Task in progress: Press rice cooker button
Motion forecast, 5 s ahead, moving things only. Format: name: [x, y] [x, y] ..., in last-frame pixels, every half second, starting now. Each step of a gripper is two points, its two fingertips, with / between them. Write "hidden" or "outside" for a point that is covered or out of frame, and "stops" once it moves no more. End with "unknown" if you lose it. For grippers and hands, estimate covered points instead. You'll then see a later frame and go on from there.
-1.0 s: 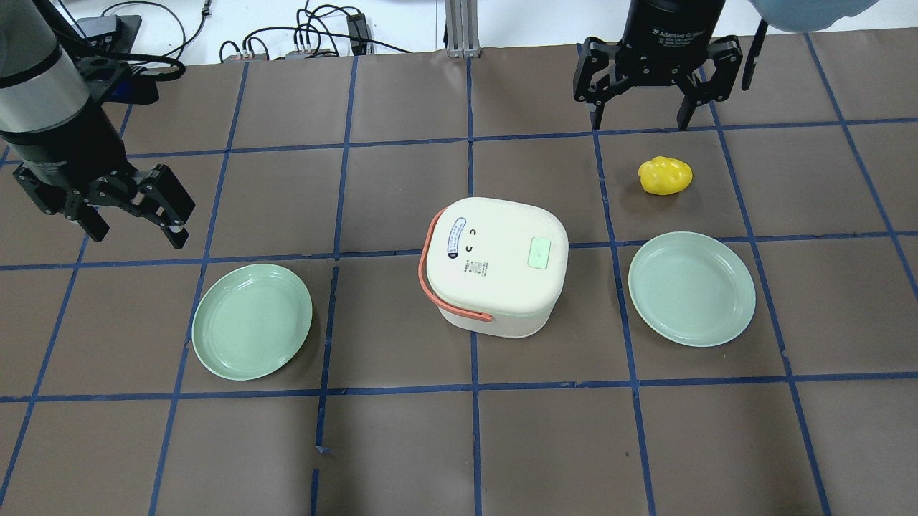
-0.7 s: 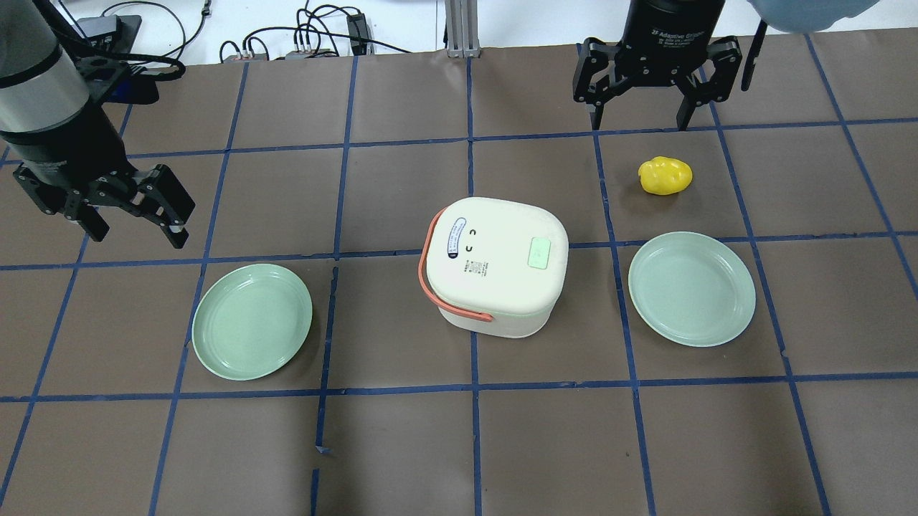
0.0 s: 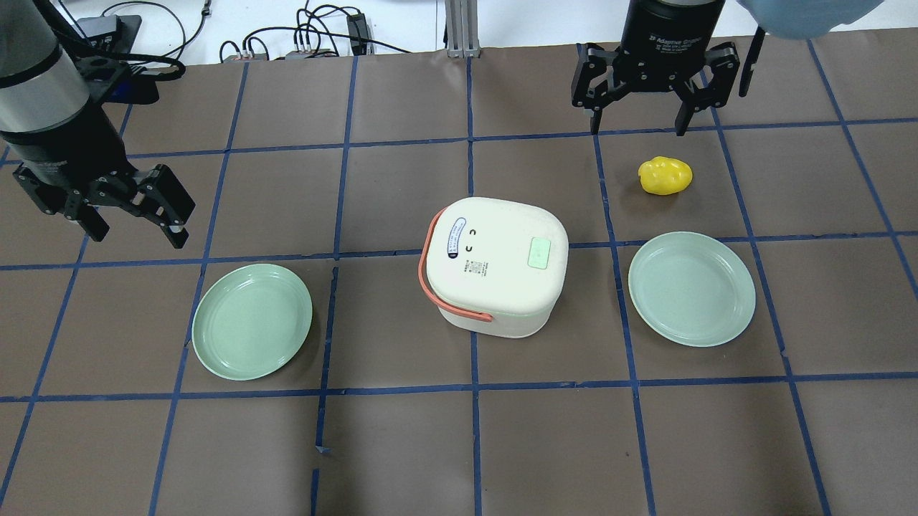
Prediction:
white rice cooker lid: [498, 254] [498, 254] [498, 254] [498, 254] [498, 254] [498, 254] [498, 254] [498, 254] [497, 252] [491, 242] [486, 233]
right gripper: [594, 133]/[680, 135] [570, 132]/[655, 135] [520, 158]/[581, 159] [518, 201]/[536, 202] [522, 224]/[532, 224] [531, 237]/[539, 237] [535, 249]/[542, 249] [535, 255]/[542, 255] [535, 256]/[545, 256] [537, 221]/[562, 222] [539, 186]/[579, 188]

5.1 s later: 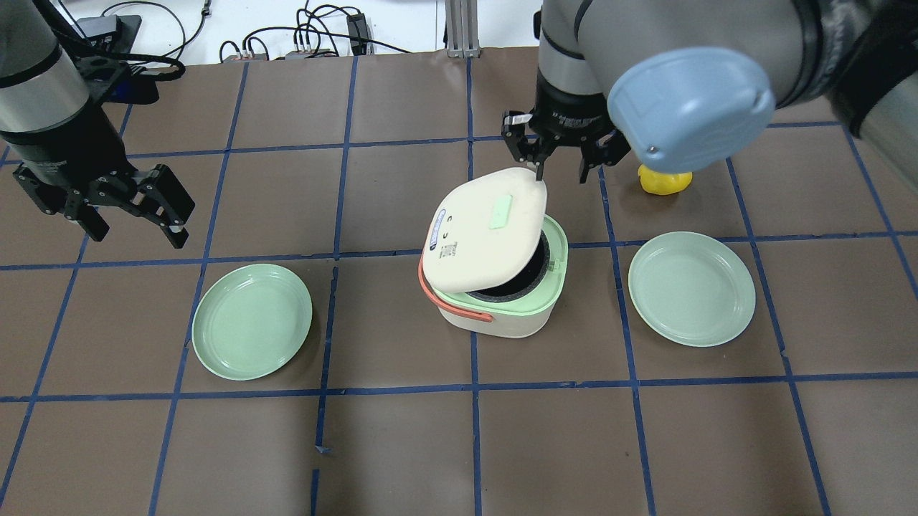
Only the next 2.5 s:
white rice cooker lid: [485, 231] [445, 213] [433, 209] stops
right gripper: [539, 179]/[582, 182] [597, 142]/[670, 139] [618, 131]/[700, 126] [610, 129]/[693, 126] [604, 129]/[686, 127] [598, 129]/[680, 129]

